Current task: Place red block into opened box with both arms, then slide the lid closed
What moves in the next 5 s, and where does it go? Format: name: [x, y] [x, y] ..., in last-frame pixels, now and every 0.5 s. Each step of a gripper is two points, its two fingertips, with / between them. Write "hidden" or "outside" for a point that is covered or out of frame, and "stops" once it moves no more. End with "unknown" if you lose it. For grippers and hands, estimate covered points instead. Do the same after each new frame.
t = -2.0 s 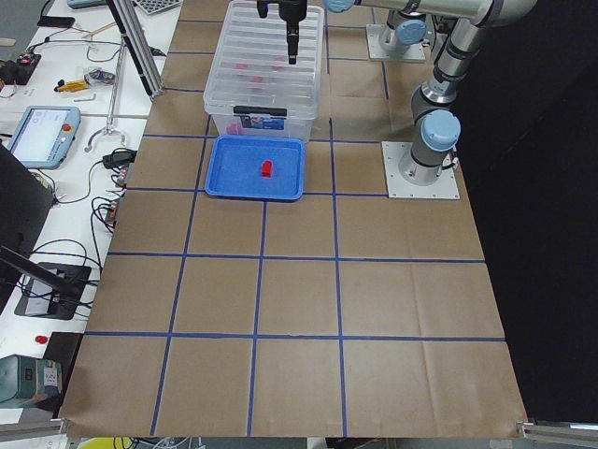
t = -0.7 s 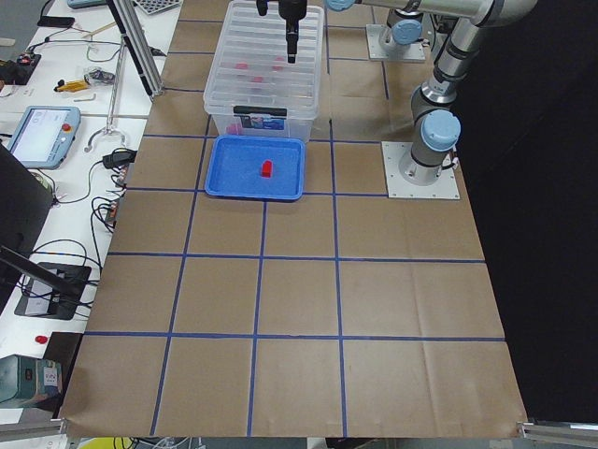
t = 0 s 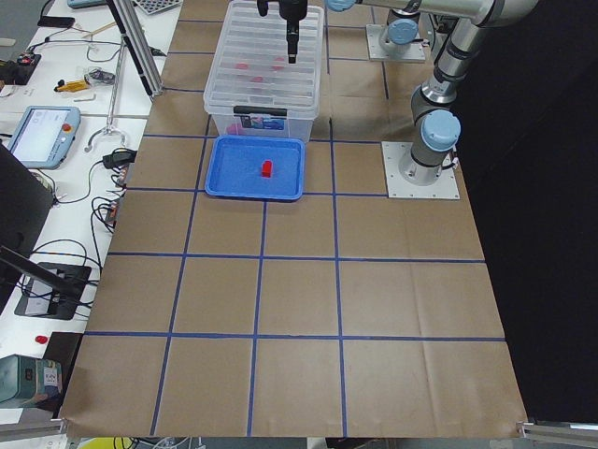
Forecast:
clear ribbed plastic lid: [268, 54] [269, 53] [269, 52] [270, 49] [271, 40] [271, 35] [272, 30] [272, 25] [273, 20] stops
robot's left gripper: [292, 64]/[292, 45] [292, 64]/[292, 45] [292, 64]/[292, 46] [292, 64]/[293, 46] [293, 64]/[293, 46] [293, 64]/[293, 46] [293, 64]/[293, 46] [292, 64]/[294, 46] [287, 69]/[296, 52] [281, 87]/[301, 73] [277, 98]/[304, 90]
robot's right gripper: [284, 1]/outside [289, 9]/outside [289, 11]/outside [289, 8]/outside [290, 3]/outside outside outside outside outside outside outside

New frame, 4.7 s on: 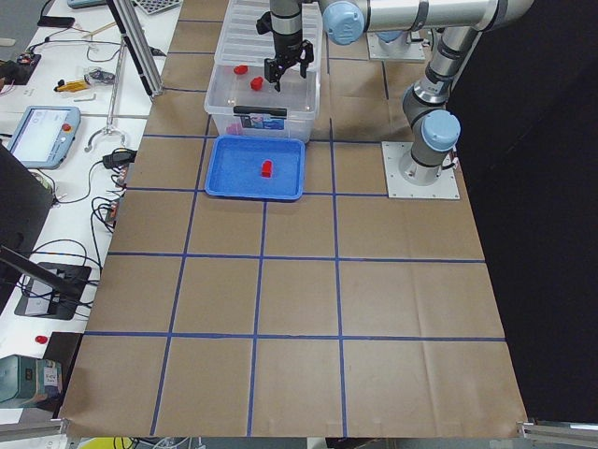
red block: [266, 168] [266, 168] [266, 168] [266, 168] [266, 169] [266, 169] [263, 168] [259, 165] [261, 151] [267, 131] [269, 110]
robot's left gripper: [279, 92]/[302, 80] [276, 102]/[304, 94] [269, 121]/[298, 117] [255, 143]/[282, 141] [247, 154]/[271, 155] [248, 165]/[271, 166] [253, 169]/[275, 169] [258, 168]/[267, 169] [254, 154]/[264, 154] [262, 131]/[272, 131] [266, 118]/[277, 117]

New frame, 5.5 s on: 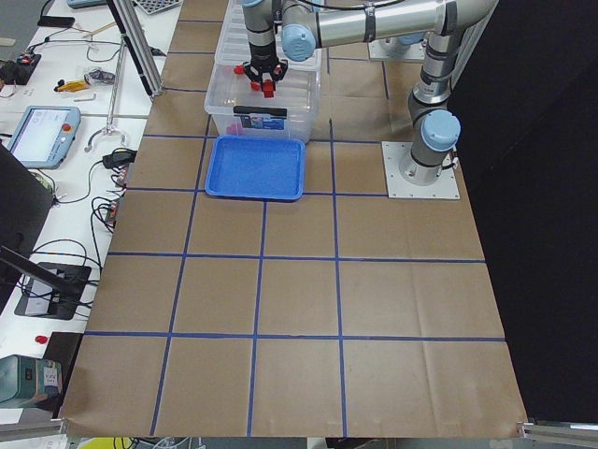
robot's left gripper: [265, 93]/[275, 92] [265, 82]/[274, 82] [264, 96]/[273, 96] [263, 112]/[272, 111] [263, 118]/[271, 118] [258, 118]/[274, 117] [253, 107]/[276, 106] [254, 81]/[278, 79] [264, 58]/[290, 53] [272, 55]/[295, 44] [274, 56]/[287, 39]

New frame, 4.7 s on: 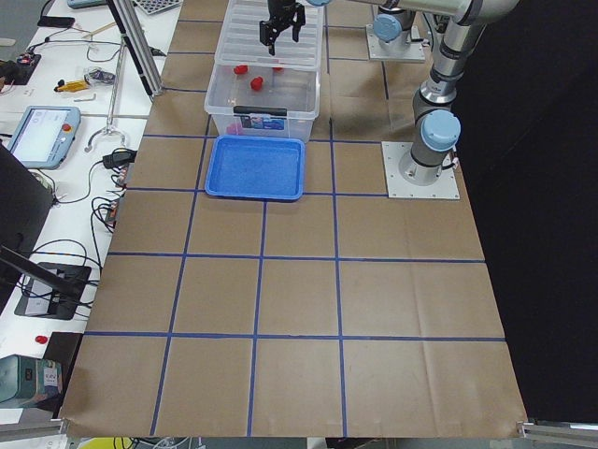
clear ribbed plastic lid: [274, 16] [274, 16] [274, 16] [273, 17] [272, 19] [272, 22] [271, 26] [271, 31] [270, 36] [269, 39] [269, 43]
robot's left gripper: [273, 56]/[293, 43] [276, 56]/[284, 38] [284, 59]/[286, 40] [285, 63]/[286, 44] stops
robot's right gripper: outside outside outside outside outside outside outside outside outside outside [296, 3]/outside

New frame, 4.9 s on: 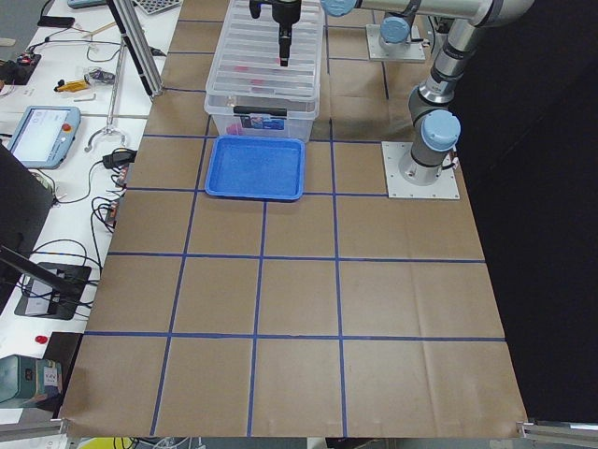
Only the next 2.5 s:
clear ribbed plastic lid: [269, 42] [269, 46] [269, 50] stops
robot's right gripper: [296, 2]/outside [295, 5]/outside [295, 7]/outside outside outside outside

